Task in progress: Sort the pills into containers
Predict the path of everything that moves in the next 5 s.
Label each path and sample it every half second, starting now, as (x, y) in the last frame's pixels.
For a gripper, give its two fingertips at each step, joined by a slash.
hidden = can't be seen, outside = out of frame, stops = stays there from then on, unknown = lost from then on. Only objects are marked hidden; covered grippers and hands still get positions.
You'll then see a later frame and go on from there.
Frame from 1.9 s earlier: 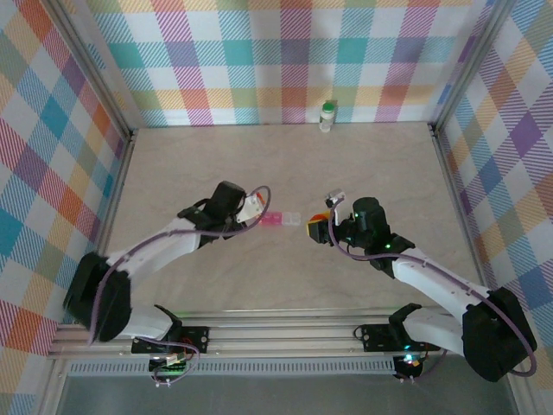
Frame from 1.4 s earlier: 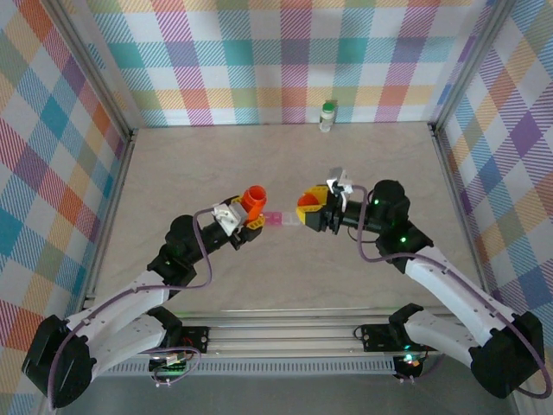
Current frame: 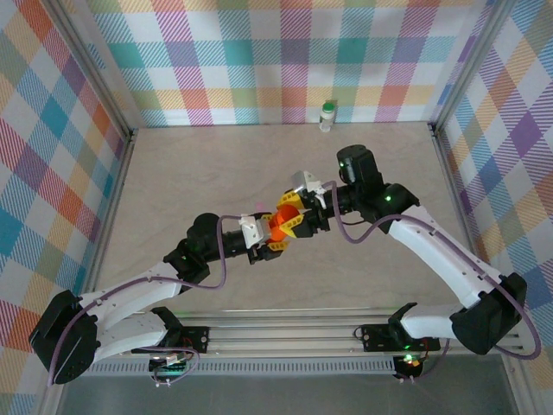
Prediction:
orange pill bottle: (278, 226) (280, 231) (276, 220) (279, 216) (285, 217) (292, 218) (292, 221) (287, 224) (282, 227) (279, 222) (277, 211)
orange bottle cap: (288, 214) (291, 222) (287, 209) (292, 206) (299, 208) (306, 210) (306, 213) (301, 216) (296, 219) (293, 213) (291, 200)
robot's left gripper: (283, 223)/(289, 241) (285, 231)/(289, 249) (271, 219)/(279, 235) (270, 212)/(280, 227) (273, 205)/(284, 220) (289, 213)/(297, 230) (283, 211)/(290, 229) (281, 219)/(286, 238) (280, 222)/(285, 241) (281, 223)/(286, 241) (274, 206)/(282, 222)
robot's right gripper: (281, 228)/(278, 212) (286, 241)/(282, 223) (273, 215)/(280, 207) (279, 199)/(289, 203) (281, 189)/(294, 195) (287, 182)/(304, 188) (295, 201)/(307, 175) (291, 230)/(285, 203) (293, 232)/(287, 211) (294, 233)/(290, 215) (285, 209)/(291, 199)

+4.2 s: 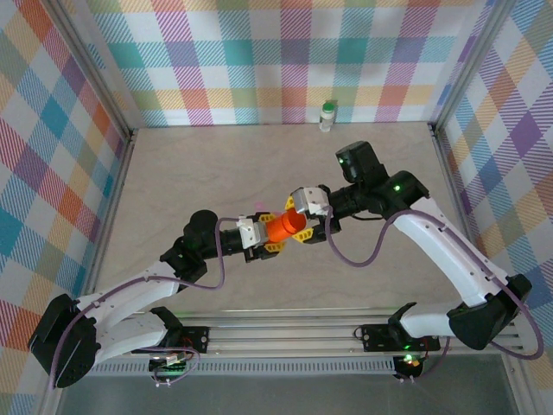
orange pill bottle: (280, 228) (278, 217) (277, 206) (279, 203) (283, 209) (281, 213) (279, 217) (277, 220) (277, 220) (277, 218) (274, 211)
orange bottle cap: (294, 220) (292, 208) (290, 195) (292, 193) (296, 200) (294, 204) (290, 207) (287, 210) (288, 210) (287, 208) (285, 199)
robot's left gripper: (280, 222)/(285, 241) (278, 215)/(285, 234) (275, 201)/(285, 217) (274, 197)/(285, 211) (279, 203)/(289, 219) (281, 208)/(290, 223) (278, 210)/(285, 227) (281, 217)/(285, 234) (282, 217)/(286, 236) (281, 215)/(285, 233) (273, 211)/(280, 227)
robot's right gripper: (294, 236)/(287, 211) (291, 226)/(289, 209) (283, 198)/(294, 195) (283, 188)/(296, 192) (280, 180)/(297, 181) (287, 178)/(307, 178) (296, 203)/(302, 179) (290, 223)/(285, 195) (289, 224)/(282, 197) (286, 216)/(284, 203) (279, 205)/(283, 198)

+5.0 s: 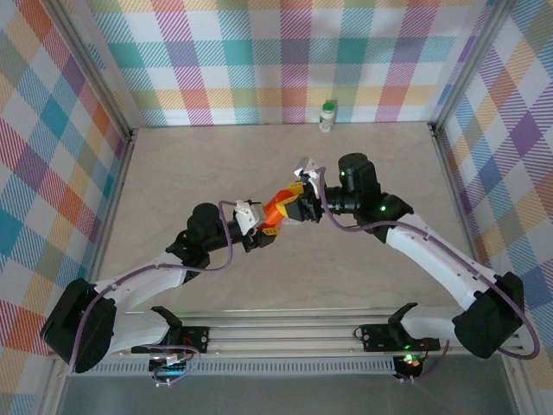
robot's left gripper: (273, 211)/(280, 226) (268, 203)/(278, 218) (268, 200)/(278, 214) (268, 201)/(279, 215) (271, 203)/(281, 218) (272, 207)/(282, 223) (272, 206)/(282, 222) (265, 203)/(275, 219) stops
robot's right gripper: (279, 205)/(283, 197) (278, 191)/(285, 189) (278, 186)/(286, 188) (279, 188)/(289, 191) (278, 191)/(292, 196) (277, 188)/(295, 193) (282, 161)/(303, 164) (293, 192)/(306, 176) (282, 201)/(288, 181) (278, 206)/(283, 187) (274, 200)/(280, 183)

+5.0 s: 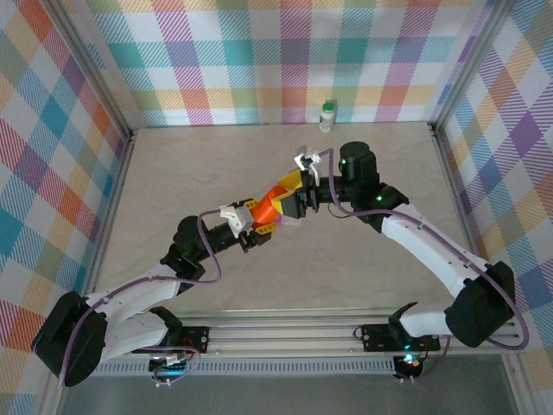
orange pill bottle: (266, 209) (265, 212) (263, 209) (262, 207) (261, 207) (260, 209) (258, 206) (261, 210) (266, 216) (271, 221) (274, 224)
orange bottle cap: (279, 196) (277, 201) (277, 197) (276, 194) (276, 194) (276, 195) (271, 191) (274, 196) (280, 204) (286, 211) (288, 214)
robot's left gripper: (268, 206)/(277, 223) (267, 208)/(276, 224) (265, 206)/(273, 224) (260, 201)/(270, 217) (261, 202)/(271, 218) (263, 204)/(273, 221) (259, 202)/(270, 218) (259, 203)/(270, 217) (269, 206)/(279, 222) (275, 216)/(281, 234) (277, 219)/(282, 238)
robot's right gripper: (274, 200)/(280, 184) (267, 190)/(277, 180) (269, 171)/(287, 167) (286, 173)/(301, 159) (277, 198)/(283, 181) (274, 204)/(275, 191) (267, 195)/(272, 188) (266, 190)/(278, 193) (281, 173)/(298, 176) (291, 217)/(293, 191) (288, 225)/(285, 201)

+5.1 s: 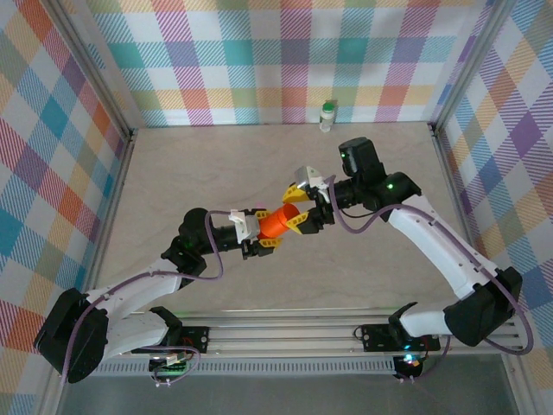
orange pill bottle: (274, 224) (274, 221) (275, 216) (274, 214) (272, 214) (273, 218) (274, 222) (275, 223) (274, 220) (273, 214) (270, 210)
orange bottle cap: (289, 214) (289, 211) (290, 205) (288, 204) (285, 205) (287, 209) (288, 213) (289, 214) (289, 211) (287, 205) (285, 200)
robot's left gripper: (278, 219)/(282, 238) (276, 218)/(281, 235) (271, 214)/(279, 230) (272, 213)/(281, 229) (270, 210)/(278, 226) (276, 218)/(281, 236) (278, 219)/(282, 237) (277, 221)/(282, 239) (271, 218)/(278, 235) (267, 209)/(276, 225) (267, 203)/(277, 219)
robot's right gripper: (287, 223)/(284, 202) (284, 219)/(283, 206) (279, 205)/(287, 204) (285, 203)/(294, 209) (300, 180)/(313, 179) (305, 221)/(303, 193) (294, 229)/(287, 201) (288, 227)/(284, 211) (273, 208)/(279, 201) (282, 192)/(295, 191) (280, 200)/(297, 194)

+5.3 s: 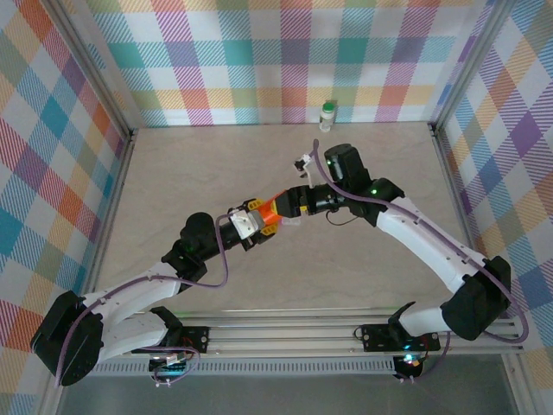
orange pill bottle: (270, 211) (273, 207) (306, 185) (339, 164) (353, 155) stops
orange bottle cap: (285, 201) (289, 197) hidden hidden hidden (356, 143) stops
robot's left gripper: (268, 206)/(278, 222) (264, 197)/(282, 227) (231, 193)/(260, 214) (202, 202)/(234, 209) (186, 206)/(218, 203) (181, 212)/(212, 203) (198, 212)/(224, 203) (207, 215)/(227, 203) (219, 201)/(237, 189) (231, 205)/(248, 194) (240, 212)/(255, 204)
robot's right gripper: (273, 207)/(286, 203) (277, 198)/(287, 198) (335, 145)/(351, 143) (349, 150)/(362, 148) (343, 149)/(365, 147) (347, 134)/(370, 133) (301, 195)/(320, 193) (290, 204)/(308, 203) (286, 215)/(303, 213) stops

